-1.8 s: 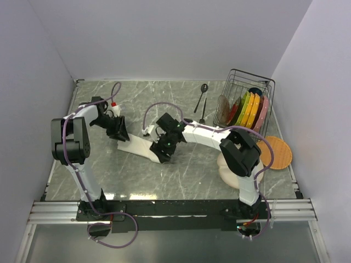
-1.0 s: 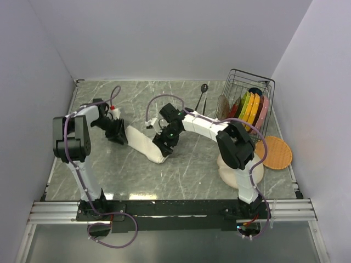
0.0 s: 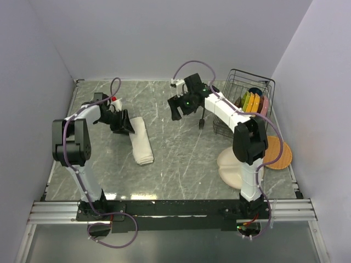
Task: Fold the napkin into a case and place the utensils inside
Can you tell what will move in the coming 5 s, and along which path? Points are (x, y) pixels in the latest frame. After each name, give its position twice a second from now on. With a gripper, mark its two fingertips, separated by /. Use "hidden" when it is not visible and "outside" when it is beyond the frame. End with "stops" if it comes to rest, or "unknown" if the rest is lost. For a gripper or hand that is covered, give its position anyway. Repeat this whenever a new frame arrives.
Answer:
white folded napkin: (141, 141) (142, 140) (142, 139) (142, 139) (142, 140) (147, 149) (149, 152) stops
black fork: (203, 113) (203, 113) (203, 113) (203, 113) (203, 113) (203, 113) (203, 113) (203, 113) (201, 114) (190, 118) (176, 123)
robot's left gripper: (129, 134)/(135, 132) (134, 131)/(140, 130) (135, 132)/(140, 132) (126, 128)/(132, 129) (147, 136)/(151, 140) (154, 151)/(158, 155) (149, 130)/(156, 133) (142, 108)/(150, 111) (141, 107)/(149, 110) (132, 101)/(144, 106) (149, 102)/(151, 119)
robot's right gripper: (172, 119)/(183, 113) (190, 102)/(203, 98) (191, 106)/(204, 102) (187, 110)/(199, 106) (187, 111)/(199, 107) (188, 112)/(200, 108) (196, 106)/(207, 103) (199, 112)/(206, 111) (199, 118)/(204, 118) (198, 121)/(198, 121) (171, 111)/(171, 111)

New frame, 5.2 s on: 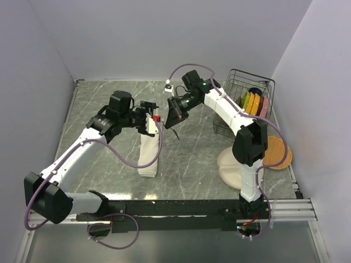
black fork: (169, 125) (167, 128) (139, 86) (137, 71) (137, 68) (139, 74) (141, 79) (141, 81) (141, 83) (144, 104) (145, 117)
robot's left gripper: (158, 107)/(158, 124) (161, 130)/(161, 130) (148, 90)/(148, 90) (147, 72)/(147, 72) (149, 72)/(149, 72) (133, 74)/(137, 74) (133, 78)/(137, 77) (135, 77)/(139, 77) (140, 77)/(141, 76) (143, 95)/(143, 95) (147, 117)/(147, 117)
robot's right gripper: (166, 127)/(166, 127) (165, 130)/(166, 130) (177, 82)/(185, 80) (146, 93)/(153, 87) (138, 91)/(140, 89) (143, 89)/(143, 89) (145, 99)/(145, 99) (146, 100)/(146, 100) (146, 101)/(146, 101) (153, 105)/(159, 102) (163, 114)/(168, 114)

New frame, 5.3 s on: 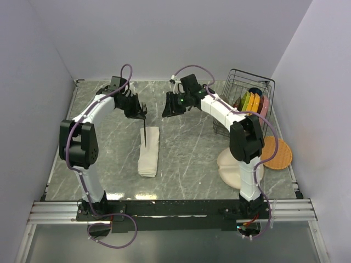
black fork: (145, 124) (146, 126) (146, 131) (146, 135) (147, 142) (147, 144) (147, 145) stops
robot's left gripper: (146, 118)/(146, 118) (148, 119)/(148, 119) (148, 128)/(148, 128) (148, 131)/(148, 131) (148, 138)/(148, 138) (148, 140)/(148, 140) (148, 141)/(148, 141) (146, 141)/(149, 140) (140, 110)/(146, 109) (133, 109)/(139, 108) (131, 108)/(136, 106)
robot's right gripper: (163, 116)/(167, 116) (165, 110)/(169, 110) (166, 110)/(170, 110) (167, 110)/(171, 109) (167, 110)/(171, 109) (167, 110)/(172, 110) (169, 110)/(174, 110) (174, 100)/(181, 100) (188, 96)/(195, 96) (190, 89)/(201, 90) (191, 93)/(201, 95)

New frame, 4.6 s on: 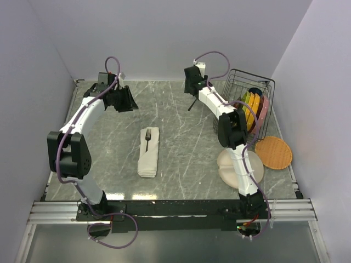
robot's left gripper: (133, 109)/(138, 107) (133, 107)/(137, 105) (162, 93)/(167, 93) (184, 105)/(189, 104) (193, 106)/(196, 106) (190, 123)/(191, 123) (158, 86)/(162, 84) (151, 94)/(155, 91) (148, 94)/(151, 90) (141, 91)/(145, 86) (136, 92)/(140, 87)
robot's right gripper: (191, 90)/(201, 91) (192, 95)/(201, 97) (188, 76)/(200, 79) (211, 51)/(227, 56) (215, 68)/(231, 72) (204, 79)/(216, 80) (192, 87)/(202, 91) (193, 91)/(203, 95) (194, 97)/(204, 101) (198, 97)/(204, 101) (201, 102)/(203, 103)

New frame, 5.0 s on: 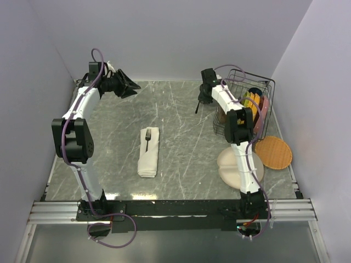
black spoon: (200, 98) (198, 98) (194, 98) (192, 103) (187, 117) (184, 128) (185, 127) (178, 117) (165, 101) (150, 114) (154, 119)
robot's left gripper: (136, 92)/(140, 87) (129, 96)/(132, 91) (126, 97)/(129, 92) (122, 96)/(125, 90) (122, 101)/(125, 96) (121, 105)/(124, 100) (120, 109)/(124, 104) (120, 110)/(124, 105) (115, 109)/(121, 105) (114, 113)/(120, 109) (112, 114)/(119, 110)
robot's right gripper: (201, 102)/(203, 103) (194, 102)/(200, 103) (189, 103)/(194, 103) (188, 106)/(188, 106) (185, 126)/(185, 126) (180, 124)/(184, 122) (183, 124)/(185, 124) (183, 123)/(183, 123) (166, 98)/(166, 98) (150, 111)/(150, 111) (154, 116)/(154, 116)

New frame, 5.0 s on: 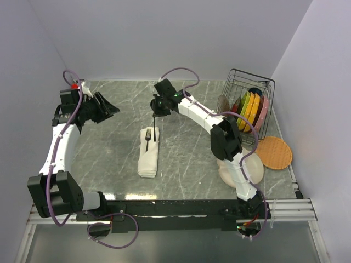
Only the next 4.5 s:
black spoon: (154, 119) (153, 123) (153, 128) (154, 133) (156, 137) (155, 140) (155, 142) stops
robot's left gripper: (112, 114)/(119, 110) (111, 117)/(117, 112) (109, 121)/(115, 117) (109, 126)/(115, 121) (109, 127)/(115, 122) (109, 130)/(116, 125) (110, 131)/(116, 127) (110, 131)/(116, 127) (105, 124)/(115, 119) (98, 96)/(113, 94)
robot's right gripper: (154, 116)/(154, 116) (152, 120)/(152, 120) (153, 127)/(153, 127) (154, 131)/(154, 131) (156, 136)/(156, 136) (155, 140)/(155, 140) (154, 141)/(154, 141) (151, 143)/(158, 144) (145, 121)/(156, 121) (177, 81)/(195, 79)

